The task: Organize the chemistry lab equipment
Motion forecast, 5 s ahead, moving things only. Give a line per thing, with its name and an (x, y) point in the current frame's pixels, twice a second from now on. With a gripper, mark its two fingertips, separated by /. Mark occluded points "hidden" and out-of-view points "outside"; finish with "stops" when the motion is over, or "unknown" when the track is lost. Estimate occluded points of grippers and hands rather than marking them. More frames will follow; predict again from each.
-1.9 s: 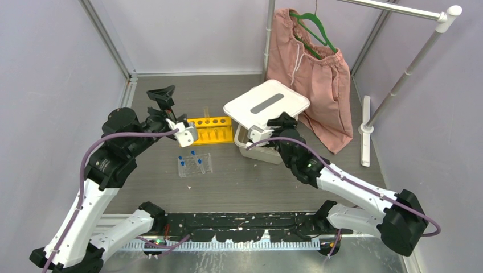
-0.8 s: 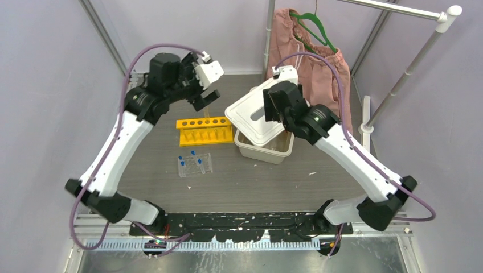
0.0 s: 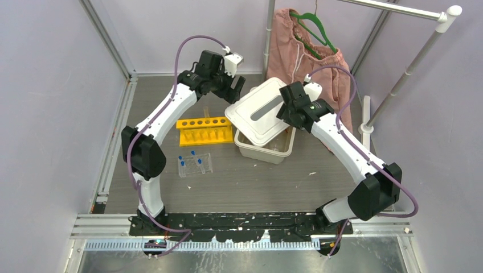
robot's left gripper: (224, 88)/(240, 98) (227, 93)/(240, 101) (229, 98)/(241, 106) (235, 103)/(242, 108) (236, 106)/(241, 110) (233, 101)/(240, 106) (234, 107)/(241, 111) (234, 112)/(240, 116) (236, 117)/(241, 121) (238, 120)/(242, 124) (240, 127)/(243, 131)
robot's right gripper: (284, 116)/(296, 122) (289, 120)/(300, 126) (291, 120)/(301, 127) (292, 119)/(303, 125) (290, 118)/(300, 124) (291, 120)/(297, 123) (292, 121)/(298, 124) stops

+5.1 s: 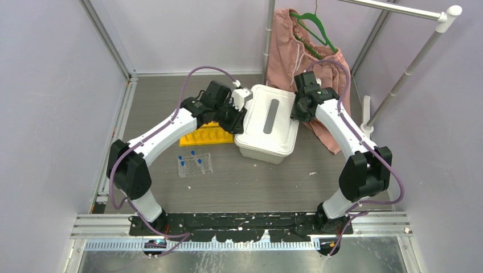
white lid with grey stripe: (269, 119) (269, 119) (268, 119) (267, 120) (271, 121) (278, 124) stops
beige plastic bin: (266, 131) (266, 131) (266, 131) (266, 131) (270, 132) (276, 134) stops
robot's left gripper: (240, 128)/(244, 132) (239, 128)/(243, 131) (239, 128)/(242, 131) (237, 132)/(241, 135) (237, 129)/(240, 131) (238, 116)/(242, 119) (238, 119)/(242, 122) (209, 107)/(223, 115) (184, 110)/(201, 120) (177, 113)/(195, 122) (145, 137)/(166, 139)
robot's right gripper: (294, 119)/(299, 120) (294, 119)/(299, 120) (293, 119)/(298, 121) (292, 120)/(297, 122) (293, 121)/(298, 123) (291, 106)/(296, 107) (284, 103)/(285, 103) (273, 98)/(274, 99) (257, 104)/(258, 104) (261, 103)/(267, 105) (300, 112)/(323, 120)

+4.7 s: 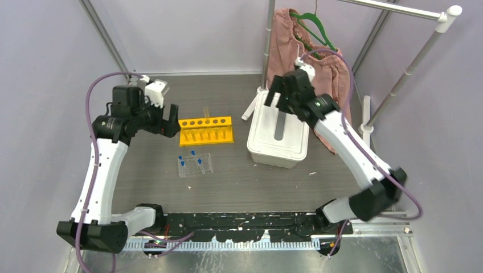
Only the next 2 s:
robot's left gripper: (159, 120)/(180, 127) (150, 147)/(170, 147) (159, 140)/(177, 138) (166, 131)/(185, 133) (164, 131)/(184, 133)
robot's right gripper: (268, 100)/(291, 106) (315, 128)/(337, 137) (321, 132)/(341, 142) (318, 131)/(337, 139) (315, 129)/(334, 137)

